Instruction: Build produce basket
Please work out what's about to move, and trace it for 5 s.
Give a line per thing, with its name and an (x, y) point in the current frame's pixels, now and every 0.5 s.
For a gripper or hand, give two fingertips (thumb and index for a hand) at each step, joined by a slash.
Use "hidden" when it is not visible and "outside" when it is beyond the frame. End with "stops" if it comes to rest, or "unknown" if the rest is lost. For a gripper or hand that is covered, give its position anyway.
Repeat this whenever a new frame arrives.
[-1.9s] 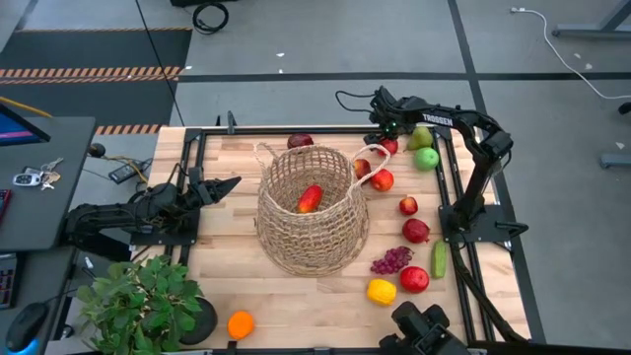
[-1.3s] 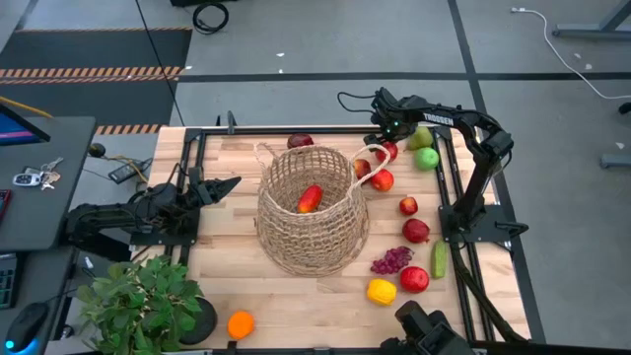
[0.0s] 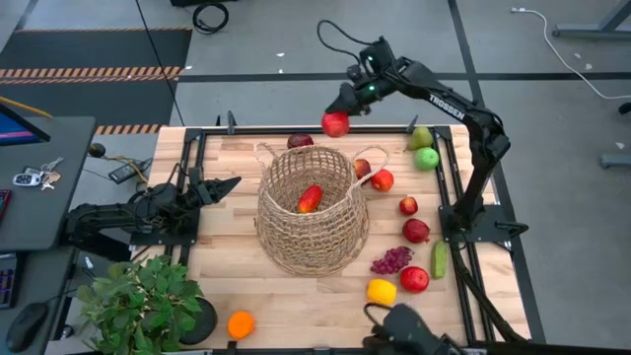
red pomegranate: (335, 123) (313, 149) (304, 173) (310, 187) (304, 202) (305, 203) (312, 214) (322, 231) (328, 236) (333, 233) (334, 233)
robot's right gripper: (324, 112)/(331, 117) (297, 136)/(301, 137) (292, 167)/(302, 164) (297, 183)/(308, 174) (290, 198)/(302, 190) (291, 198)/(304, 190) (295, 202)/(306, 192) (292, 201)/(305, 190) (282, 180)/(294, 171) (305, 148)/(318, 135) (337, 113)/(354, 100)

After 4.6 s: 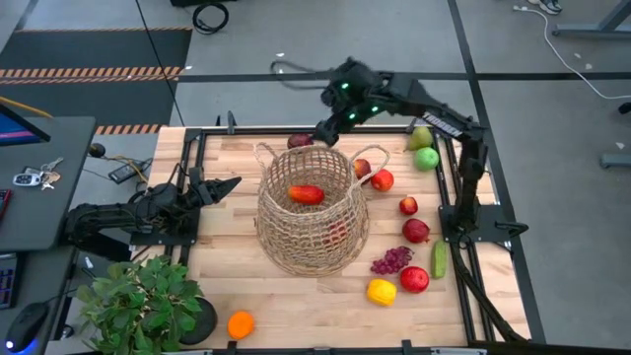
small red-yellow apple: (408, 205) (408, 205) (408, 205) (408, 205) (408, 205) hidden hidden hidden hidden (386, 217) (367, 196)
robot's right gripper: (311, 138)/(325, 125) (345, 112)/(363, 99) (385, 130)/(406, 123) (388, 171)/(408, 166) (385, 203)/(403, 191) (398, 219)/(415, 206) (397, 210)/(416, 198) (399, 216)/(417, 205) (399, 214)/(412, 206) (384, 230)/(392, 218) (364, 228)/(367, 223)

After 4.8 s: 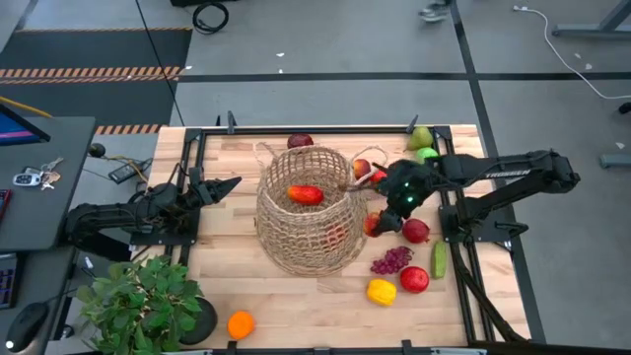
small red-yellow apple: (374, 224) (358, 155) (325, 148) (289, 153) (274, 151) (271, 150) (274, 152) (282, 161) (290, 169) (294, 174) (298, 178)
robot's right gripper: (372, 234)/(378, 225) (357, 174)/(350, 169) (330, 143)/(332, 141) (283, 161)/(288, 159) (265, 157)/(273, 155) (267, 157)/(276, 155) (267, 156)/(276, 154) (267, 157)/(277, 155) (288, 180)/(296, 168) (300, 160)/(297, 139) (304, 179)/(297, 160)

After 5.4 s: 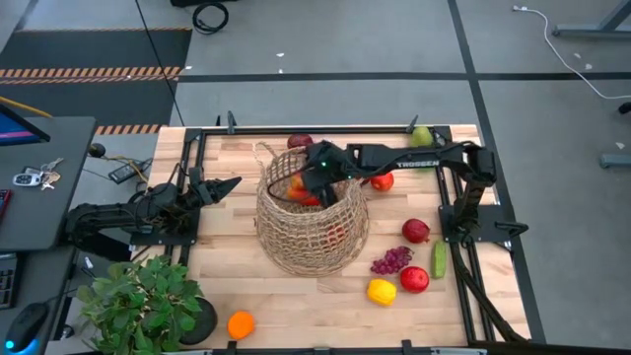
red-orange mango: (306, 194) (307, 196) (305, 200) (303, 203) (301, 206) stops
small red-yellow apple: (301, 182) hidden hidden (314, 183) (325, 190) (330, 195) stops
robot's right gripper: (305, 191)/(300, 173) (301, 205)/(301, 187) (297, 202)/(301, 184) (306, 190)/(315, 173) (302, 189)/(311, 170) (286, 160)/(297, 138) (320, 125)/(339, 114) (357, 119)/(375, 111) (389, 127)/(407, 120) (411, 154)/(427, 144) (413, 156)/(429, 145)

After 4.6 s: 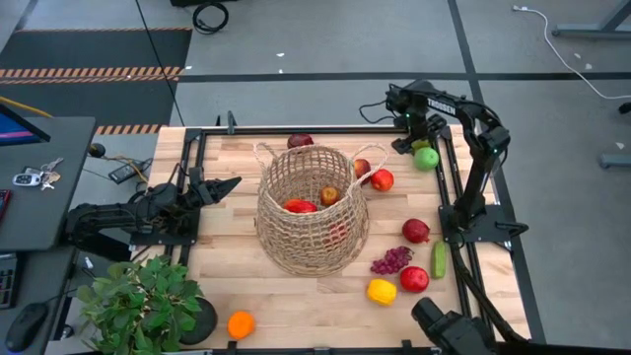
human hand: outside outside outside outside outside outside outside outside outside (424, 353)/(437, 345) (414, 352)/(418, 340)
robot's right gripper: (413, 156)/(429, 145) (412, 156)/(429, 145) (373, 163)/(387, 155) (358, 166)/(373, 160) (351, 167)/(368, 162) (352, 172)/(369, 167) (350, 171)/(366, 166) (362, 161)/(377, 155) (364, 159)/(377, 150) (373, 169)/(374, 155) (371, 169)/(360, 154)

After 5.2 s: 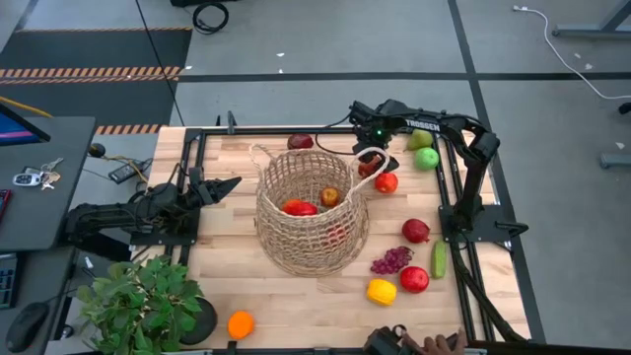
large dark red apple: (370, 167) (370, 169) (367, 168) (364, 154) (350, 123) (329, 93) (317, 87) (307, 85) (296, 83) (282, 82) (278, 88)
robot's right gripper: (376, 171)/(365, 156) (375, 178)/(364, 162) (373, 177)/(363, 161) (370, 163)/(363, 145) (352, 135)/(353, 115) (330, 101)/(330, 86) (310, 104)/(310, 92) (301, 78)/(309, 75) (294, 82)/(303, 84) (283, 81)/(285, 84) (267, 102)/(277, 101)

